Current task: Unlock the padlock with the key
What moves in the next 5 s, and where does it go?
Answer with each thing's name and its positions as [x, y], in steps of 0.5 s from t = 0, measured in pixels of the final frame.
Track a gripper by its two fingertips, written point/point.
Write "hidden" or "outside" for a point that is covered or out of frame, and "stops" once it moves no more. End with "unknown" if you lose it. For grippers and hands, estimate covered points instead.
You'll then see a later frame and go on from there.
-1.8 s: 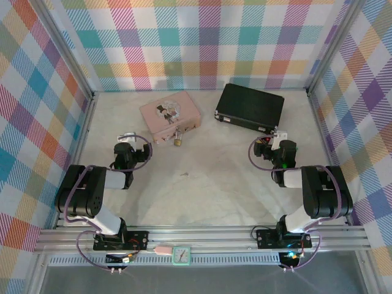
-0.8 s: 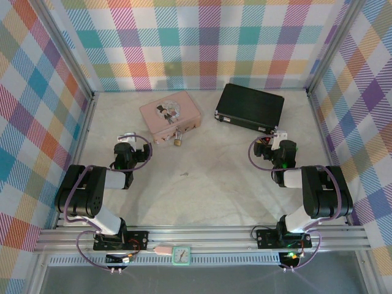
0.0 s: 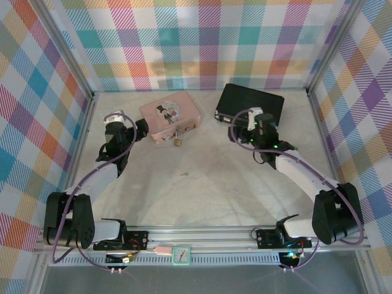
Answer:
robot's left gripper: [121, 128]/[141, 121] [134, 145]/[150, 135] [134, 148]/[150, 137] [134, 148]/[149, 137] [137, 147]/[151, 136] [170, 150]/[181, 140] [202, 156]/[202, 139] [208, 152]/[205, 136] [209, 148]/[207, 138] [209, 145]/[207, 141] [208, 144]/[208, 143]
robot's right gripper: [232, 129]/[252, 127] [191, 169]/[201, 165] [186, 175]/[192, 173] [184, 174]/[190, 173] [187, 172]/[187, 172] [204, 159]/[204, 159] [207, 149]/[207, 149] [207, 146]/[207, 146] stops

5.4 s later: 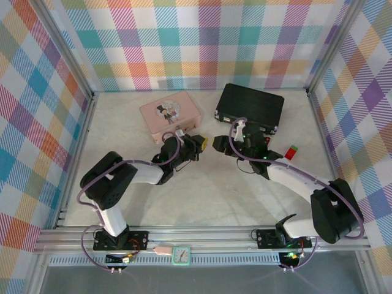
small metal key: [205, 149] [207, 129] [207, 129] [207, 130] [206, 131] [205, 137] [209, 144] [216, 148] [217, 148] [216, 147] [212, 149]
robot's left gripper: [206, 138]/[206, 138] [208, 125]/[209, 125] [208, 122]/[208, 122] [209, 123]/[209, 123] [208, 124]/[208, 124] [200, 128]/[203, 122] [179, 142]/[186, 135] [169, 141]/[179, 136] [171, 138]/[181, 136] [179, 137]/[182, 136] [182, 137]/[184, 136]
robot's right gripper: [213, 141]/[220, 143] [209, 134]/[212, 136] [208, 134]/[209, 135] [209, 133]/[209, 134] [206, 134]/[206, 135] [206, 139]/[206, 139] [212, 146]/[212, 146] [219, 149]/[219, 149] [219, 149]/[219, 149] [219, 148]/[219, 148] [216, 152]/[216, 152]

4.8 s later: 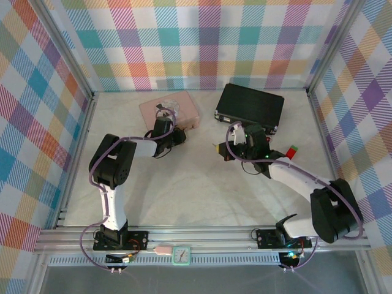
small metal key: [215, 146] [207, 154] [198, 146] [197, 144] [198, 141] [197, 141] [196, 141] [198, 146] stops
brass padlock: hidden [182, 134] [191, 134] [192, 134] [192, 134] [191, 135] [191, 137] [191, 142] stops
pink tin box: [169, 116] [167, 111] [179, 109] [182, 108] [182, 108] [182, 109] [183, 113] [185, 122] stops
robot's left gripper: [181, 136]/[183, 135] [183, 131]/[184, 129] [195, 130]/[195, 129] [195, 131]/[195, 129] [195, 131]/[195, 130] [194, 131]/[194, 129] [191, 132]/[191, 131] [192, 140]/[193, 138] [191, 141]/[191, 139] [193, 143]/[193, 141] [195, 143]/[195, 141]
robot's right gripper: [217, 147]/[217, 147] [209, 155]/[209, 155] [200, 148]/[200, 148] [200, 146]/[200, 146] [200, 143]/[200, 143] [198, 142]/[198, 142] [198, 140]/[198, 140] [200, 146]/[200, 146] stops

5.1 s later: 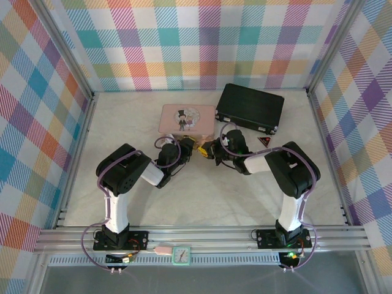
small metal key: [198, 148] [200, 139] [200, 137] [203, 148] [206, 163] [203, 167] [200, 167] hidden hidden hidden hidden
brass padlock: [193, 143] [195, 133] [196, 131] [198, 143] [202, 156] [200, 159] [197, 159] hidden hidden hidden hidden
pink tin box: [187, 125] [188, 122] [188, 122] [190, 126] [195, 131] [197, 132] stops
robot's left gripper: [195, 142]/[196, 140] [198, 130]/[198, 129] [197, 128]/[197, 127] [201, 143]/[202, 142] [203, 154]/[203, 153] [199, 162]/[204, 155] [173, 163]/[183, 151] [157, 158]/[168, 145] [155, 158]/[164, 145] [154, 157]/[164, 144] [159, 158]/[167, 147]
robot's right gripper: [199, 148]/[199, 148] [201, 138]/[201, 138] [201, 136]/[201, 137] [204, 150]/[206, 158] [213, 156]/[220, 161] [209, 161]/[220, 162] [195, 163]/[206, 161] [187, 164]/[198, 160] [192, 165]/[201, 161] [194, 165]/[200, 162] [196, 168]/[198, 166]

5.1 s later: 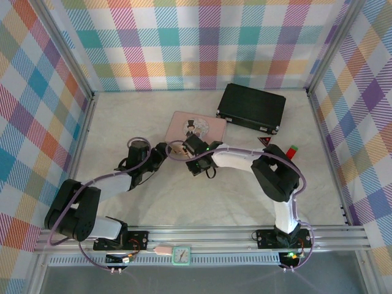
small metal key: hidden hidden hidden [198, 167] [198, 166] [198, 164] [197, 164] [196, 164] [196, 163] [193, 160] [189, 156]
brass padlock: hidden [190, 155] [193, 157] [194, 159] [194, 158] [193, 157] [192, 157] [190, 157] [190, 156] [187, 154] [181, 152]
pink tin box: [195, 135] [196, 134] [195, 134] [195, 134] [192, 132] [189, 131] [187, 130] stops
robot's left gripper: [163, 158]/[170, 148] [186, 158]/[191, 152] [194, 152]/[194, 152] [194, 151]/[194, 151] [192, 150]/[192, 150] [190, 150]/[190, 149] [190, 150]/[190, 148] [188, 152]/[188, 152] [187, 152]/[187, 151] [183, 150]/[183, 150] [172, 147]/[172, 147]
robot's right gripper: [194, 167]/[196, 166] [193, 166]/[195, 165] [193, 165]/[194, 165] [203, 147]/[215, 148] [210, 139]/[223, 145] [209, 137]/[218, 143] stops

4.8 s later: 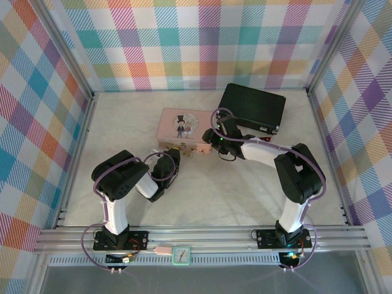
small metal key: [190, 157] [186, 154] [188, 163] [180, 189] [180, 192] [188, 195] stops
brass padlock: [183, 153] [179, 151] [182, 157] [178, 180] [181, 184] [190, 187] stops
robot's left gripper: [177, 149]/[177, 149] [172, 147]/[172, 147] [177, 150]/[177, 150] [177, 172]/[177, 172] [175, 175]/[184, 173] [149, 152]/[171, 147] [110, 147]/[131, 138] [114, 151]/[135, 145] [119, 149]/[140, 145] stops
robot's right gripper: [207, 137]/[216, 144] [208, 136]/[217, 143] [212, 136]/[226, 140] [240, 145]/[259, 146] [259, 148]/[279, 150] [270, 146]/[290, 149] [263, 140]/[284, 142] stops

